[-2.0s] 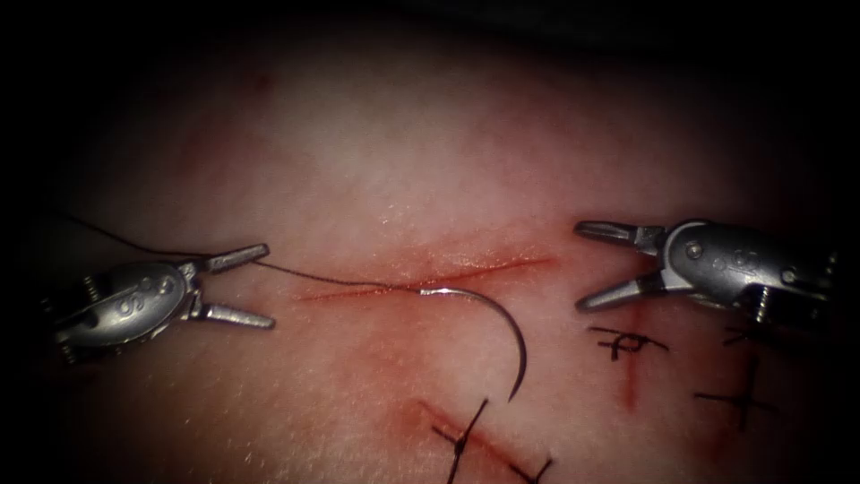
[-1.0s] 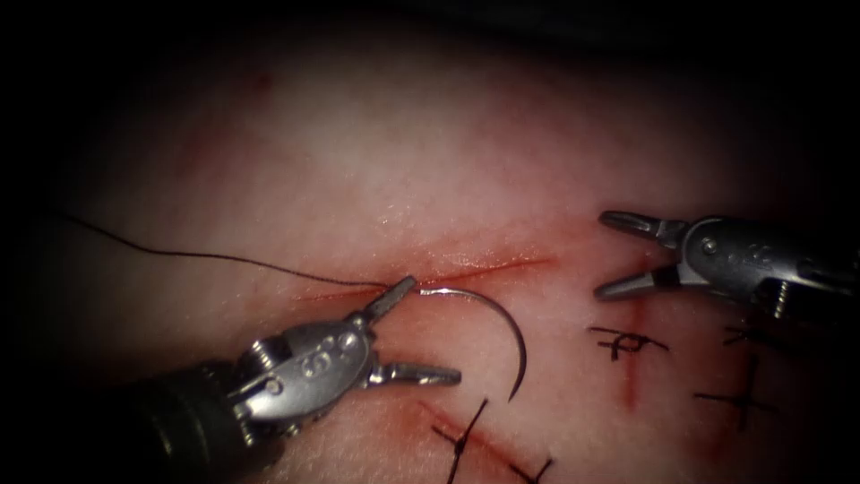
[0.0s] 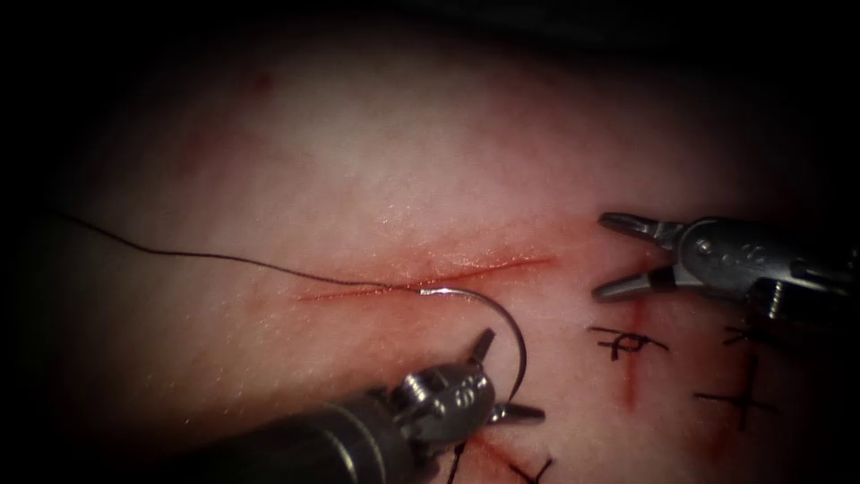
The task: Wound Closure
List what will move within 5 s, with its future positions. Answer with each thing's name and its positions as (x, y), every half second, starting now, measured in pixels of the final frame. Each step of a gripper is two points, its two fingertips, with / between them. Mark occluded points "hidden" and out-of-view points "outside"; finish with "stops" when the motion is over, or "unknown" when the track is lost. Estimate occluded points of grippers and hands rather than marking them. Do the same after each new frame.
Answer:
curved suture needle with black thread: (494, 325) (516, 320) (527, 313) (507, 283) (491, 257) (496, 261) (500, 264) (500, 259) (497, 249) (486, 262) (474, 269)
left gripper: (490, 331)/(543, 415) (503, 357)/(527, 396) (505, 368)/(512, 381) (478, 342)/(486, 357) (458, 318)/(466, 335) (460, 320)/(467, 338) (461, 322)/(468, 341) (446, 310)/(472, 365) (412, 269)/(475, 399) (411, 224)/(465, 345) (459, 236)/(492, 343)
right gripper: (598, 219)/(593, 293) (595, 221)/(589, 296) (594, 223)/(585, 298) (593, 223)/(567, 290) (580, 221)/(535, 275) (547, 211)/(492, 261) (519, 203)/(475, 236) (504, 184)/(484, 199) (483, 162)/(468, 182) (448, 170)/(446, 198) (432, 179)/(432, 209)

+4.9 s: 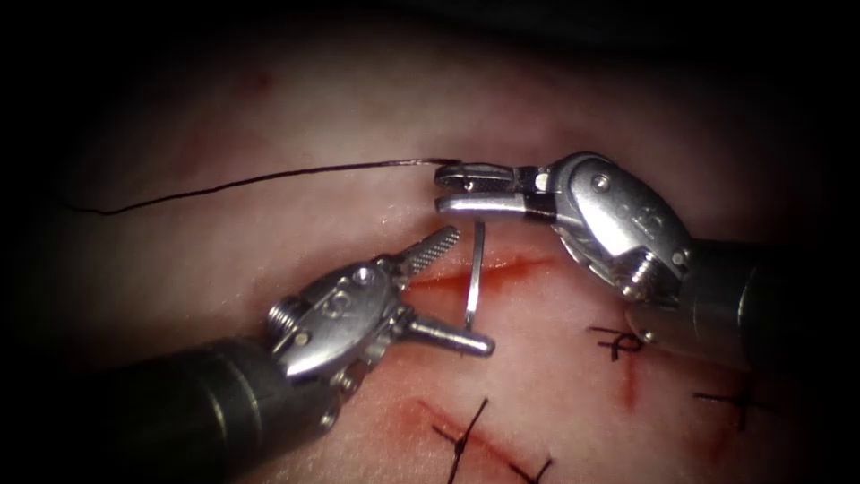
curved suture needle with black thread: (476, 266) (468, 280) (460, 293) (452, 308) (450, 322) (450, 330) (450, 335) (450, 336) (449, 328) (440, 293) (375, 225)
left gripper: (456, 231)/(493, 348) (470, 257)/(490, 323) (485, 284)/(486, 298) (474, 288)/(475, 302) (467, 293)/(470, 309) (467, 299)/(470, 314) (469, 305)/(472, 319) (470, 305)/(473, 319) (470, 296)/(473, 312) (424, 276)/(447, 336) (325, 291)/(348, 381)
right gripper: (435, 176)/(435, 206) (417, 190)/(418, 220) (399, 203)/(400, 234) (441, 212)/(441, 281) (437, 218)/(441, 306) (418, 217)/(422, 308) (409, 213)/(409, 305) (403, 219)/(402, 296) (401, 237)/(402, 280) (397, 211)/(395, 243) (338, 151)/(335, 176)

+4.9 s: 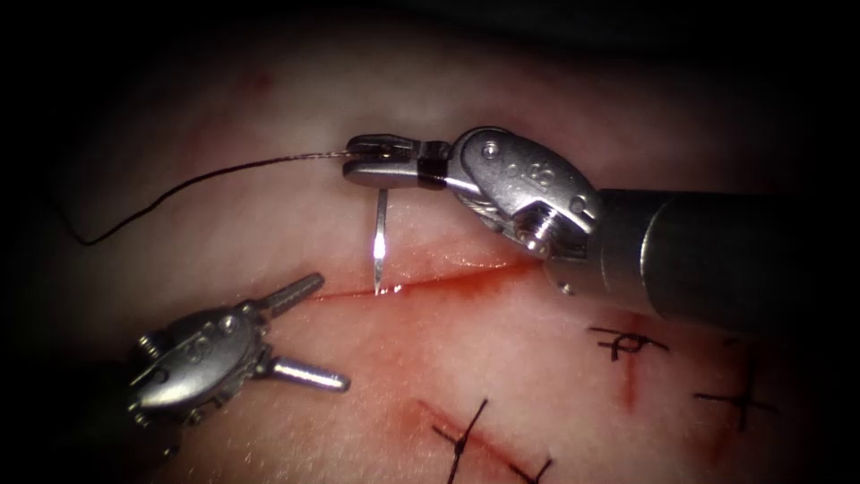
curved suture needle with black thread: (382, 221) (348, 242) (345, 234) (328, 242) (325, 237) (312, 262) (321, 276) (331, 290) (332, 297) (333, 303) (325, 309)
left gripper: (321, 278)/(348, 384) (341, 344)/(347, 366) (349, 324)/(353, 333) (347, 346)/(351, 355) (339, 350)/(343, 360) (322, 350)/(325, 360) (312, 350)/(316, 361) (302, 351)/(306, 362) stops
right gripper: (347, 145)/(343, 171) (305, 172)/(305, 198) (308, 176)/(308, 203) (290, 194)/(290, 218) (288, 198)/(288, 221) (277, 231)/(279, 251) (288, 249)/(289, 269) (298, 266)/(298, 286) (300, 272)/(300, 293) (301, 277)/(301, 300) (292, 283)/(292, 305)

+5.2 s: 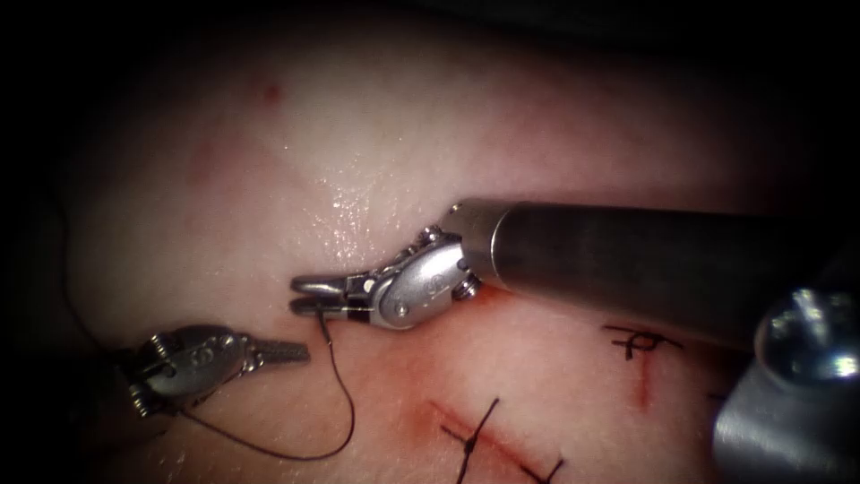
curved suture needle with black thread: (322, 311) (360, 302) (367, 305) (363, 309) (355, 318) (337, 328) (342, 325) (346, 323) stops
right gripper: (290, 285)/(290, 307) (328, 274)/(328, 297) (334, 277)/(334, 299) (328, 282)/(329, 302) (321, 290)/(322, 311) (304, 299)/(305, 321) (310, 296)/(311, 318) (316, 293)/(316, 316) (320, 291)/(320, 314) stops

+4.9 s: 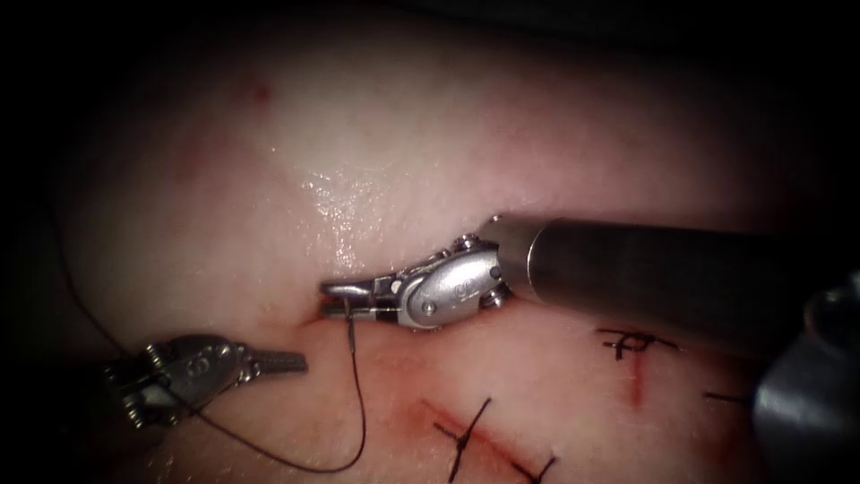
curved suture needle with black thread: (349, 320) (348, 319) (344, 323) (338, 324) (333, 320) (326, 321) (316, 322) (304, 324) (290, 328) (283, 333) (293, 326)
left gripper: (304, 356)/(306, 368) (304, 356)/(306, 368) (304, 356)/(306, 369) (304, 356)/(306, 370) (304, 356)/(306, 369) (303, 357)/(306, 369) (299, 358)/(302, 370) (284, 362)/(286, 374) (278, 363)/(281, 375) (279, 370)/(283, 382) (278, 379)/(282, 392)
right gripper: (321, 288)/(322, 311) (322, 285)/(322, 309) (317, 289)/(319, 312) (311, 292)/(312, 311) (307, 288)/(309, 307) (299, 290)/(300, 308) (287, 293)/(288, 311) (275, 296)/(279, 314) (263, 302)/(269, 315) (268, 302)/(274, 309) (317, 289)/(346, 319)

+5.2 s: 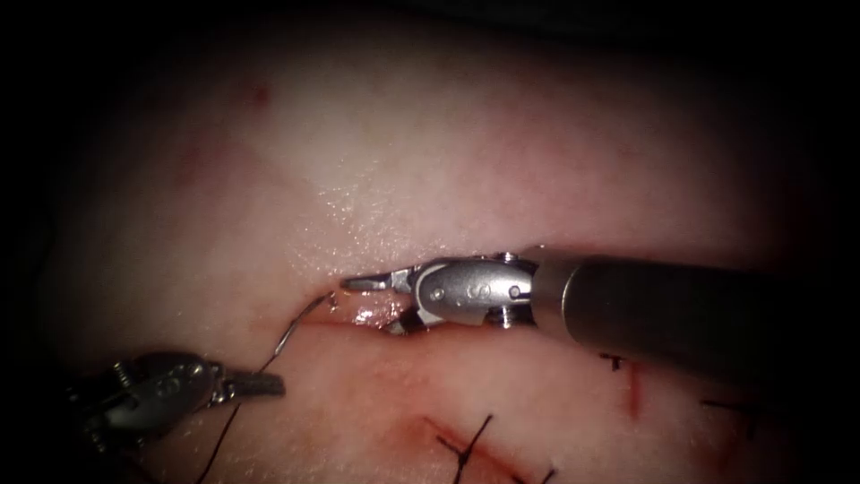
curved suture needle with black thread: (298, 320) (312, 307) (314, 305) (316, 304) (316, 306) (317, 313) (318, 323) (328, 309) (334, 300) (326, 305) (319, 308)
left gripper: (281, 379)/(285, 393) (249, 311)/(253, 327) (263, 317)/(266, 331) (276, 324)/(279, 338) (285, 339)/(287, 353) (291, 348)/(292, 362) (294, 352)/(296, 366) (306, 349)/(308, 363) (318, 346)/(320, 360) (326, 345)/(328, 358) (329, 348)/(330, 361)
right gripper: (341, 284)/(386, 329) (361, 233)/(365, 301) (338, 248)/(339, 317) (319, 261)/(317, 329) (313, 261)/(309, 324) (310, 270)/(307, 315) (309, 286)/(309, 301) (315, 278)/(314, 296) (318, 273)/(316, 294) (306, 282)/(306, 303) (299, 282)/(300, 303)

